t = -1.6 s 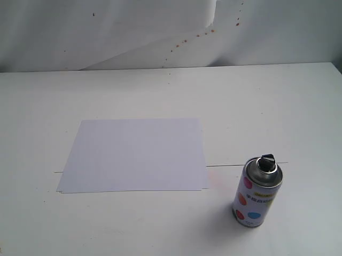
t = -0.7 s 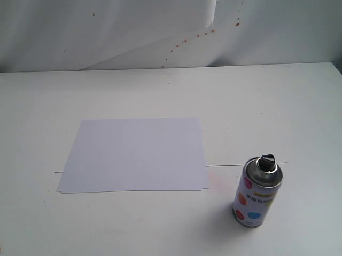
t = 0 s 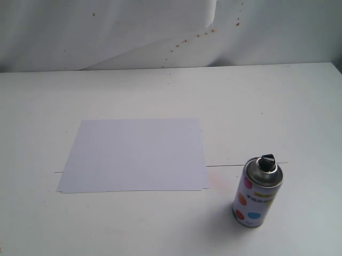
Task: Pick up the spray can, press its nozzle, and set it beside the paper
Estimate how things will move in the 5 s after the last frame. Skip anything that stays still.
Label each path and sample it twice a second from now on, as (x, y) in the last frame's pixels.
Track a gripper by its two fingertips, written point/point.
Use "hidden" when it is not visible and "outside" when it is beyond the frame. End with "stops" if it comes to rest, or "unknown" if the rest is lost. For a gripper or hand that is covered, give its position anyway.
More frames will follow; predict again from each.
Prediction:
right gripper: outside outside outside outside outside (238, 198)/(272, 182) (249, 200)/(281, 186) (260, 202)/(290, 190) (267, 222)/(293, 210) (256, 217)/(290, 203) (246, 212)/(287, 197)

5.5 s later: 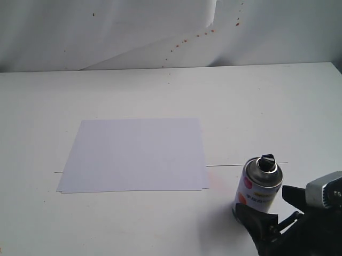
spray can with coloured dots: (257, 193) (257, 193) (257, 193) (257, 193) (257, 193) (256, 192) (254, 192) (254, 192) (243, 191) stops
right gripper: (236, 206)/(283, 190) (234, 210)/(281, 194) (233, 212)/(279, 197) (232, 210)/(278, 196) (231, 211)/(277, 198) (228, 207)/(274, 195) (223, 204)/(268, 191) (223, 203)/(269, 190) (222, 198)/(263, 187) (220, 194)/(260, 185) (222, 192)/(259, 183)

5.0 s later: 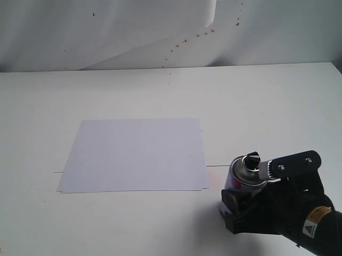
spray can with coloured dots: (242, 189) (235, 186) (223, 172) (220, 166) (206, 149) (197, 127) (203, 125) (206, 125) stops
right gripper: (222, 192)/(259, 183) (215, 190)/(252, 180) (204, 177)/(241, 166) (201, 171)/(238, 160) (188, 155)/(224, 143) (179, 135)/(214, 121) (186, 133)/(221, 120) (190, 132)/(224, 119) stops

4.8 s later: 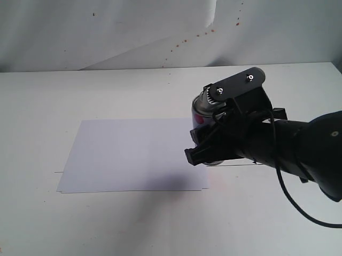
spray can with coloured dots: (209, 126) (205, 123) (204, 124) (200, 122) (196, 121) (192, 115) (186, 119) (181, 123) stops
right gripper: (191, 132)/(227, 122) (188, 130)/(221, 115) (189, 138)/(215, 112) (187, 137)/(210, 109) (184, 137)/(205, 106) (182, 132)/(194, 98) (177, 135)/(187, 101) (174, 139)/(183, 105) stops

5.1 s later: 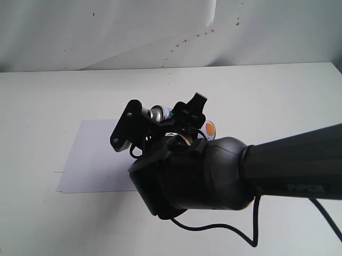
spray can with coloured dots: (181, 123) (181, 123) (182, 123) (181, 123) (180, 124) (178, 123) (174, 121) (165, 116) (164, 112) (174, 114) (171, 115)
right gripper: (173, 139)/(182, 106) (174, 139)/(183, 105) (174, 139)/(183, 105) (173, 139)/(182, 106) (173, 140)/(182, 106) (171, 139)/(179, 105) (167, 136)/(175, 104) (159, 131)/(166, 100) (158, 125)/(165, 95) (167, 127)/(174, 98) (165, 128)/(172, 99)
left gripper: outside outside (30, 77)/(32, 73) (70, 92)/(73, 87) (93, 92)/(96, 87) (86, 84)/(89, 78) (89, 82)/(92, 75) (98, 87)/(102, 80) (106, 94)/(110, 87) (114, 99)/(118, 91) (122, 103)/(126, 95)

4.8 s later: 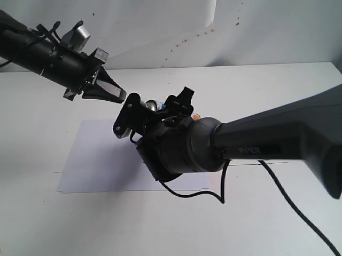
spray can with coloured dots: (173, 115) (170, 115) (167, 115) (165, 116) (165, 116) (166, 116) (173, 106) (178, 103) (177, 106) (177, 109) (175, 109)
right gripper: (166, 128)/(173, 99) (163, 128)/(170, 98) (160, 128)/(168, 98) (159, 129)/(167, 99) (159, 129)/(167, 99) (160, 129)/(168, 99) (165, 119)/(177, 88) (169, 118)/(183, 86) (169, 121)/(182, 89) (168, 123)/(182, 91) (167, 124)/(180, 92)
left gripper: (121, 102)/(126, 94) (123, 105)/(127, 97) (125, 108)/(129, 101) (131, 111)/(134, 104) (132, 112)/(135, 105) (131, 110)/(134, 103) (126, 105)/(129, 98) (128, 101)/(131, 94) (130, 97)/(134, 90) (132, 92)/(136, 85) (134, 95)/(138, 87)

